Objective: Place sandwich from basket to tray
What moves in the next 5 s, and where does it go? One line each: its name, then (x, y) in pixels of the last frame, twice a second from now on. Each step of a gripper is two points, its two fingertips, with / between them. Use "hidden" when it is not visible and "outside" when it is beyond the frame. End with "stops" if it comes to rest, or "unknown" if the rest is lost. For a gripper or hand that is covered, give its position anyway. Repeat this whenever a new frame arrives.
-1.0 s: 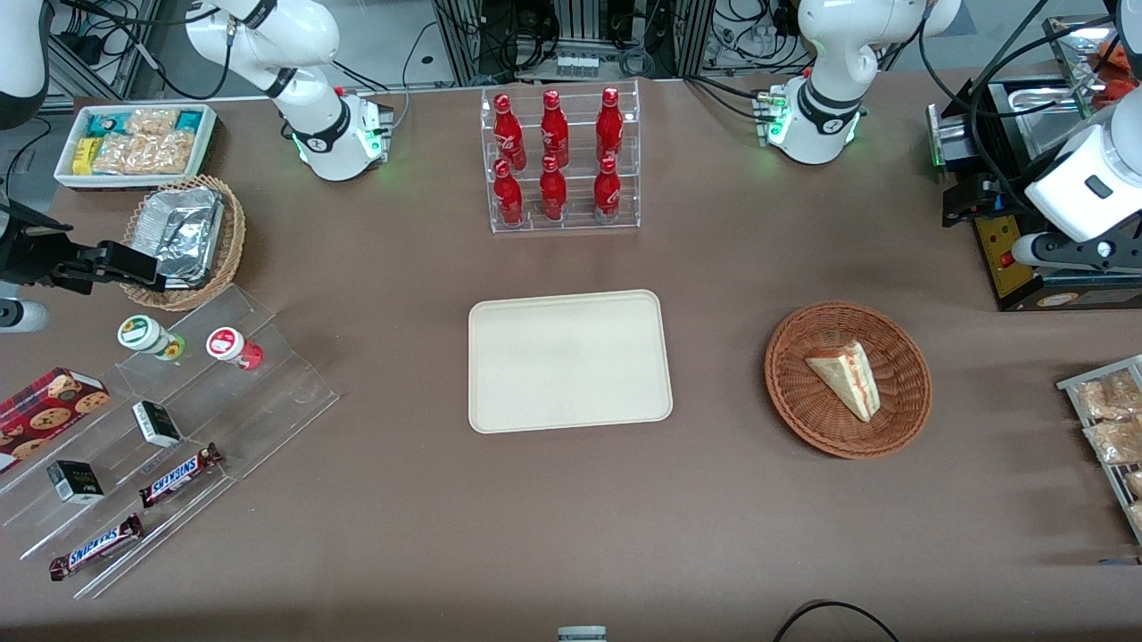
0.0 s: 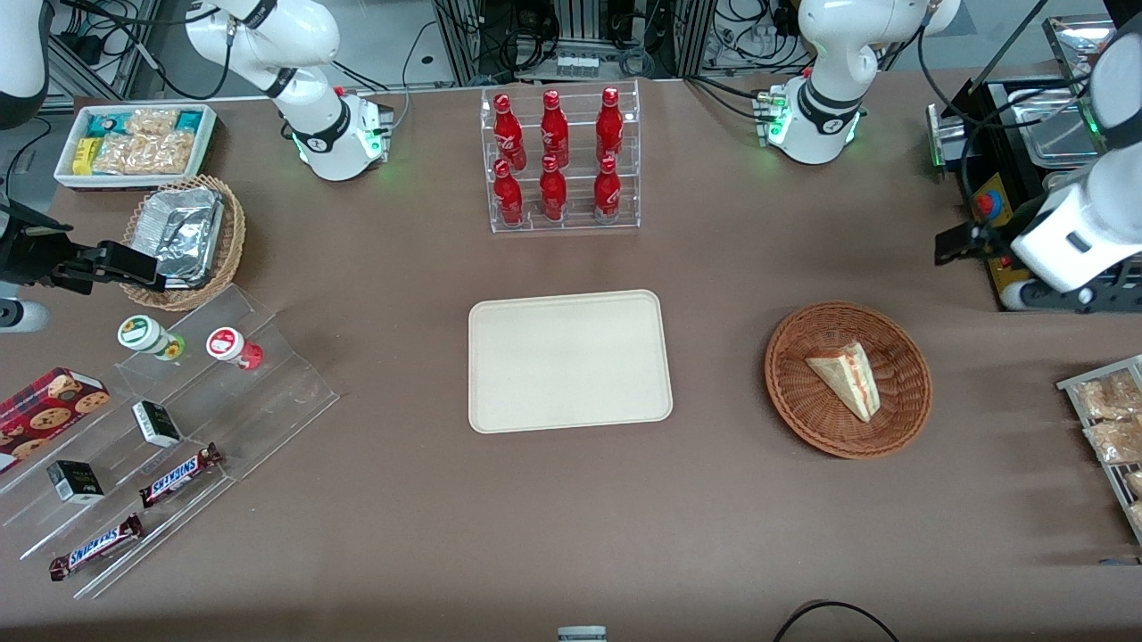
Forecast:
triangular sandwich: (848, 378) (848, 378) (848, 378) (848, 378) (848, 378) (848, 378) (848, 378) (848, 378) (847, 377) (841, 369) (770, 373)
gripper: (940, 258)/(1010, 262) (905, 300)/(967, 302) (884, 339)/(940, 334) (871, 367)/(919, 346) (843, 374)/(888, 350) (844, 370)/(886, 346) (845, 371)/(882, 345) (835, 379)/(871, 352) (838, 368)/(853, 356) (840, 357)/(848, 352) (762, 354)/(771, 352)

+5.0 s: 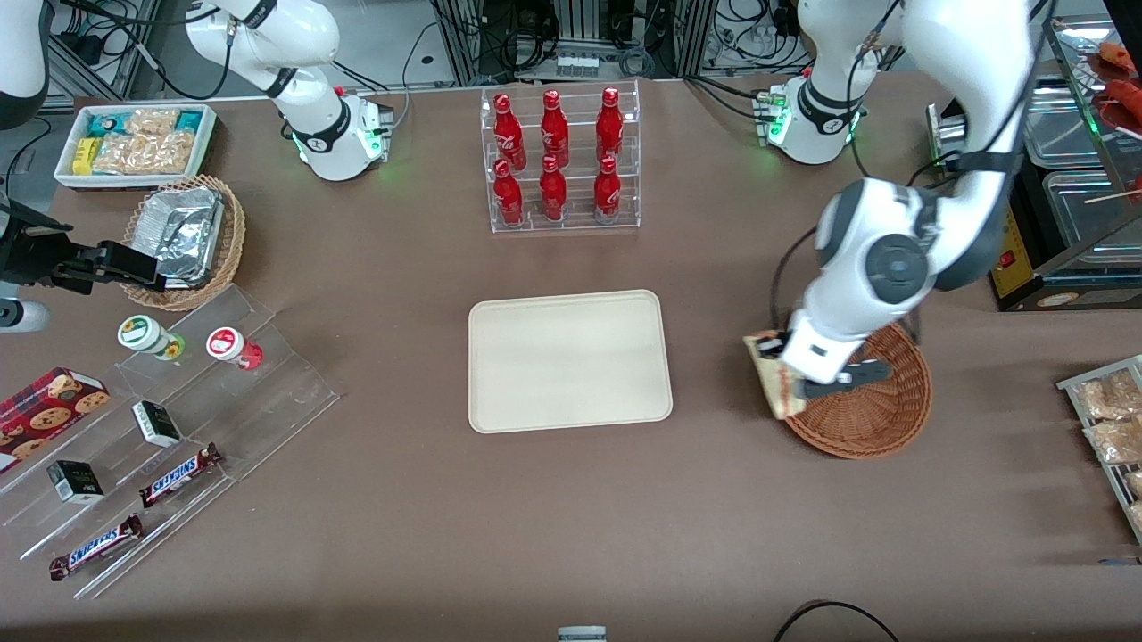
triangular sandwich: (778, 373) (699, 371) (619, 369) (590, 367) (578, 366) stops
gripper: (773, 354)/(781, 352) (671, 352)/(679, 351) (610, 346)/(618, 345) (583, 346)/(591, 345) (575, 348)/(583, 346) (568, 351)/(581, 349) (544, 352)/(592, 344) (577, 343)/(632, 334) (672, 357)/(731, 347) (761, 354)/(822, 348) (836, 322)/(900, 322)

